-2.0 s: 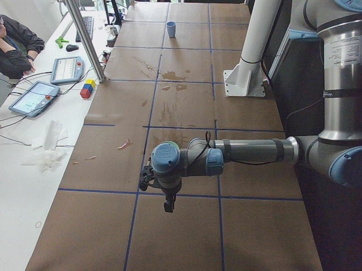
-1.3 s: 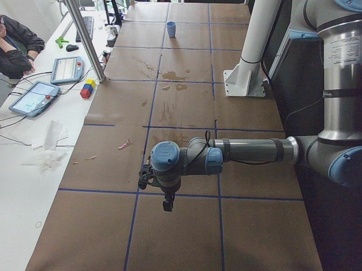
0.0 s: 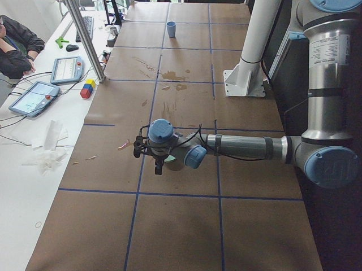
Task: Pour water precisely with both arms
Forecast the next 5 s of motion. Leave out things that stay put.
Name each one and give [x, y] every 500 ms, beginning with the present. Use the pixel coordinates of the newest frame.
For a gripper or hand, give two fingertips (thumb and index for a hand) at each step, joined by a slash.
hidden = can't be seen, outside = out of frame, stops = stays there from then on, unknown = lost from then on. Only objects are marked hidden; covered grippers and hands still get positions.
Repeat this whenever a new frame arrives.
light green bowl: [168, 152] [168, 152] [168, 152] [167, 147] [164, 132] [160, 116] [167, 95] [173, 80] [175, 79] stops
robot's left gripper: [159, 171]/[162, 153] [164, 168]/[165, 152] [167, 169]/[168, 155] [169, 165]/[169, 158] [166, 152]/[166, 151] [163, 124]/[163, 123] [168, 100]/[168, 100] [177, 86]/[177, 86] [178, 84]/[178, 84] [180, 87]/[178, 80] [185, 84]/[183, 74]

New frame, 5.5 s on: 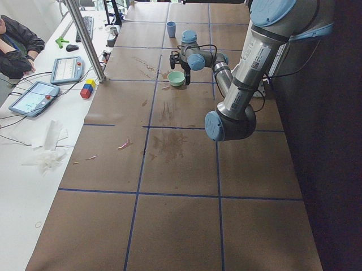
human hand on the left: [1, 23]/[1, 18] [1, 23]/[1, 18] [1, 23]/[1, 19] [2, 24]/[3, 19] [3, 24]/[4, 19] [4, 26]/[4, 21] [5, 30]/[0, 27] [28, 29]/[31, 27] [34, 34]/[38, 32] [39, 38]/[44, 38] [42, 40]/[47, 41]
human hand on the right: [29, 68]/[34, 71] [29, 68]/[34, 71] [29, 68]/[34, 71] [29, 68]/[34, 71] [29, 68]/[34, 71] [31, 65]/[35, 69] [36, 56]/[39, 61] [35, 52]/[36, 57] stops
robot's right gripper: [184, 4]/[183, 1] [184, 14]/[183, 10] [186, 21]/[185, 16] [185, 24]/[184, 19] [183, 29]/[182, 23] [179, 33]/[179, 27] [176, 35]/[176, 28] [175, 35]/[175, 29] [174, 34]/[174, 28] [173, 32]/[173, 26] [171, 33]/[171, 27]

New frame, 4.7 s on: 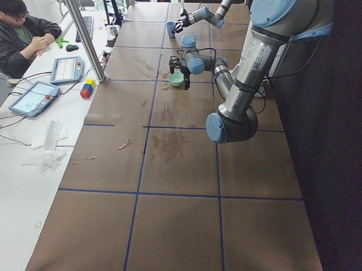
blue cup: [171, 29] [171, 29] [171, 29] [170, 29] [169, 29] [167, 29] [169, 37] [170, 45] [172, 51] stops
human hand on the left: [41, 40]/[46, 40] [42, 40]/[47, 41] [43, 40]/[48, 41] [43, 40]/[48, 41] [43, 40]/[48, 41] [43, 40]/[48, 41] [44, 38]/[48, 40] [45, 37]/[49, 39] [44, 35]/[48, 36] [42, 31]/[45, 32] [39, 28]/[42, 28]
human hand on the right: [36, 52]/[38, 56] [36, 52]/[38, 56] [36, 52]/[38, 56] [36, 52]/[38, 56] [36, 52]/[38, 56] [36, 52]/[38, 56] [32, 39]/[32, 42] [29, 25]/[25, 27] [26, 16]/[20, 17] stops
robot's right gripper: [172, 32]/[173, 26] [170, 33]/[171, 27] [170, 32]/[171, 26] [169, 32]/[169, 27] [168, 31]/[168, 25] [166, 33]/[165, 27] [166, 46]/[164, 39] [168, 54]/[166, 46] [171, 58]/[169, 48] stops

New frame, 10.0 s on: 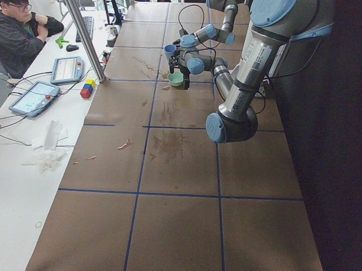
blue cup: [170, 53] [171, 47] [173, 36] [174, 28] [174, 27] [174, 26] [174, 27] stops
robot's right gripper: [170, 59]/[169, 51] [171, 52]/[170, 46] [171, 38]/[172, 32] [172, 31]/[173, 26] [172, 30]/[173, 25] [172, 29]/[173, 24] [172, 29]/[173, 24] [172, 29]/[173, 24] [173, 30]/[174, 24] [175, 33]/[176, 27] [179, 33]/[179, 27]

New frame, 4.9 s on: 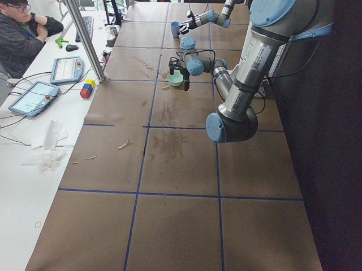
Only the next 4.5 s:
robot's right gripper: [178, 33]/[178, 28] [182, 31]/[182, 25] [185, 28]/[185, 22] [188, 25]/[187, 20] [189, 22]/[188, 17] [190, 14]/[188, 9] [189, 8]/[187, 3] [189, 6]/[187, 2] [191, 1]/outside outside

